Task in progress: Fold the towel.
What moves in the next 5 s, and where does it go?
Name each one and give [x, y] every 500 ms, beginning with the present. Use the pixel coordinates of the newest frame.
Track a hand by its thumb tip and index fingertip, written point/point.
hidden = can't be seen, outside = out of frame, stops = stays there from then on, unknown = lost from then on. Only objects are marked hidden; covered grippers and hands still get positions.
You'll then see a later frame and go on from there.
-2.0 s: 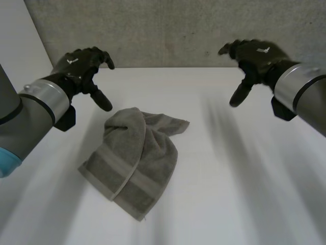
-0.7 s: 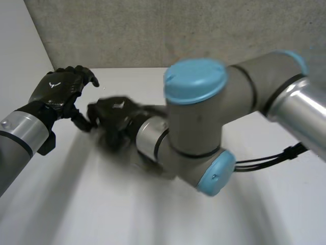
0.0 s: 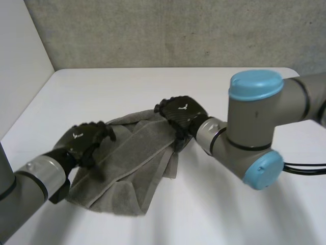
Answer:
gray towel: [126, 161] [131, 159] [145, 139] [151, 133] [156, 128] [160, 124] [160, 125] [160, 126] [163, 128] [167, 130] [170, 133]
left black robot hand: [102, 178]/[114, 139] [99, 190]/[105, 157] [91, 137]/[94, 128] [97, 143]/[104, 129] [104, 150]/[113, 129] [110, 158]/[121, 134] [111, 175]/[120, 151] [119, 169]/[124, 150] [117, 150]/[120, 136] [105, 132]/[108, 121] [113, 138]/[117, 125]
right black robot hand: [176, 139]/[157, 113] [178, 142]/[166, 129] [193, 107]/[182, 96] [200, 118]/[189, 106] [207, 129]/[196, 116] [215, 137]/[204, 124] [227, 134]/[218, 122] [231, 134]/[224, 123] [231, 125]/[223, 115] [230, 109]/[221, 100] [230, 111]/[220, 102]

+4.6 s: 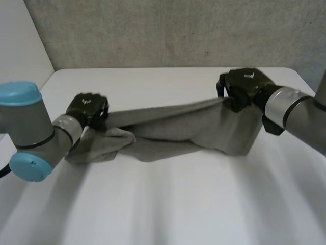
gray towel: [168, 131] [171, 133] [174, 136] [174, 133] [164, 115] [159, 94] [160, 76] [162, 108] [162, 117] stops
left black robot hand: [103, 129]/[105, 118] [116, 141]/[120, 127] [128, 153]/[136, 136] [117, 138]/[121, 126] [81, 83]/[83, 70] [74, 57]/[76, 46] [92, 67]/[95, 58] [90, 115]/[94, 97] [85, 132]/[90, 115] [81, 139]/[85, 127] [77, 145]/[81, 138]
right black robot hand: [230, 106]/[221, 97] [230, 113]/[220, 103] [229, 119]/[219, 109] [231, 114]/[221, 105] [256, 78]/[246, 68] [260, 62]/[249, 50] [239, 71]/[229, 57] [230, 129]/[220, 115] [228, 145]/[218, 130] [228, 147]/[218, 132] [228, 150]/[217, 134]

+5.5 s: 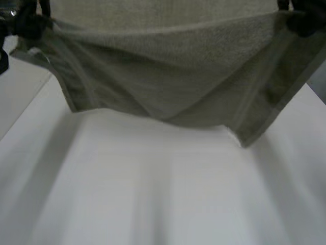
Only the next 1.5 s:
gray towel: [177, 74] [173, 105] [181, 106] [189, 108]
left black robot hand: [43, 28]/[47, 18] [74, 60]/[78, 52] [75, 77]/[80, 68] [75, 94]/[81, 84]
right black robot hand: [294, 24]/[284, 10] [249, 45]/[240, 33] [268, 67]/[259, 56] [287, 90]/[277, 79]

